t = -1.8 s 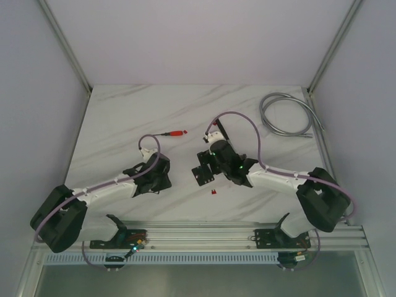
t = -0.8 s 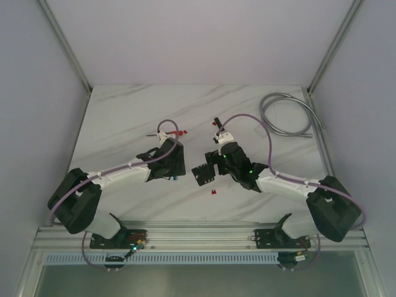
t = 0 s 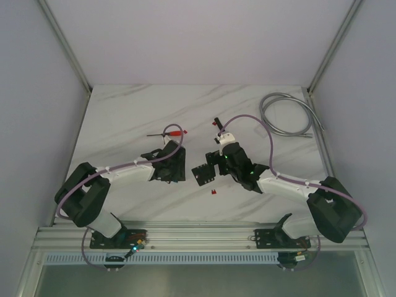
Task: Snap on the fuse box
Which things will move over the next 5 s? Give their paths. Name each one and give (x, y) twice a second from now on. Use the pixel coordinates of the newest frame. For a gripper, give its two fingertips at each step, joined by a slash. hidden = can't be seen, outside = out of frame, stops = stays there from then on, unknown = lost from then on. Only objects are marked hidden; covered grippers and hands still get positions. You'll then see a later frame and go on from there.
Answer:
robot's left gripper: (173, 179)/(184, 179) (173, 180)/(182, 180) (173, 181)/(179, 181) (175, 182)/(179, 181) (178, 179)/(182, 178) (182, 173)/(187, 171) (158, 176)/(173, 170) (147, 175)/(164, 167) (145, 174)/(162, 166) (143, 175)/(160, 167) (142, 176)/(159, 168)
robot's right gripper: (208, 166)/(226, 158) (208, 166)/(226, 159) (209, 166)/(227, 159) (209, 166)/(227, 158) (208, 167)/(226, 159) (201, 173)/(217, 166) (185, 177)/(196, 170) (180, 179)/(186, 174) (185, 174)/(192, 170) (178, 175)/(189, 168) (175, 176)/(188, 168)

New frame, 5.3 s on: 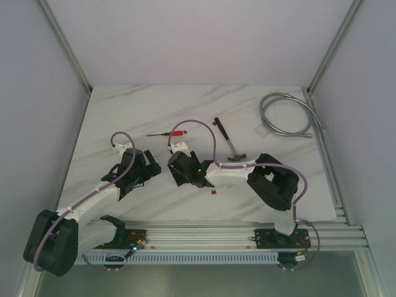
robot's left gripper: (142, 176)/(159, 168) (143, 176)/(159, 168) (142, 177)/(159, 168) (142, 177)/(159, 168) (143, 177)/(159, 168) (145, 176)/(161, 167) (153, 173)/(166, 167) (174, 169)/(182, 168) (182, 165)/(187, 165) (184, 164)/(185, 164) (181, 163)/(181, 163)
robot's right gripper: (179, 177)/(192, 170) (181, 178)/(193, 171) (179, 176)/(186, 172) (178, 175)/(183, 171) (178, 176)/(183, 172) (179, 175)/(182, 173) (182, 166)/(186, 165) (184, 160)/(188, 159) stops

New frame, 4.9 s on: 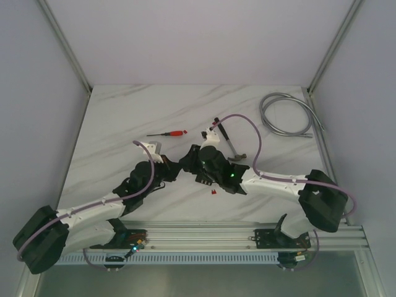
robot's left gripper: (182, 164)/(182, 164) (188, 167)/(188, 167) (197, 174)/(197, 174) (198, 174)/(198, 174) (200, 176)/(200, 176) (198, 171)/(200, 174) (203, 184)/(206, 186) (208, 186)/(208, 186) (214, 178)/(214, 178) (204, 167)/(209, 167) (166, 162)/(180, 159)
robot's right gripper: (180, 161)/(186, 161) (196, 154)/(201, 150) (195, 169)/(197, 163) (197, 173)/(198, 168) (198, 174)/(198, 172) (202, 168)/(202, 168) (217, 158)/(217, 158) (221, 156)/(221, 156) (222, 157)/(222, 157) (217, 162)/(217, 162) (208, 163)/(208, 163)

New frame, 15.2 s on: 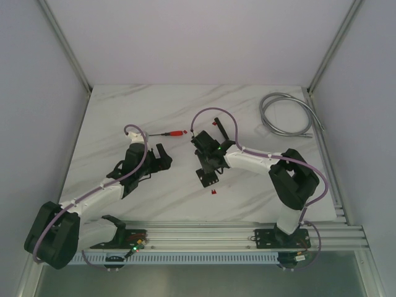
robot's left gripper: (153, 162)/(171, 159) (153, 162)/(171, 159) (153, 162)/(171, 159) (153, 162)/(171, 159) (152, 162)/(170, 158) (149, 166)/(167, 161) (149, 161)/(161, 158) (151, 163)/(158, 161) (159, 167)/(163, 166) (169, 174)/(174, 174) (168, 177)/(174, 177)
robot's right gripper: (206, 170)/(210, 168) (206, 169)/(210, 167) (207, 168)/(208, 167) (207, 168)/(207, 168) (208, 169)/(208, 169) (203, 162)/(205, 161) (208, 161)/(223, 157) (211, 159)/(229, 154) stops

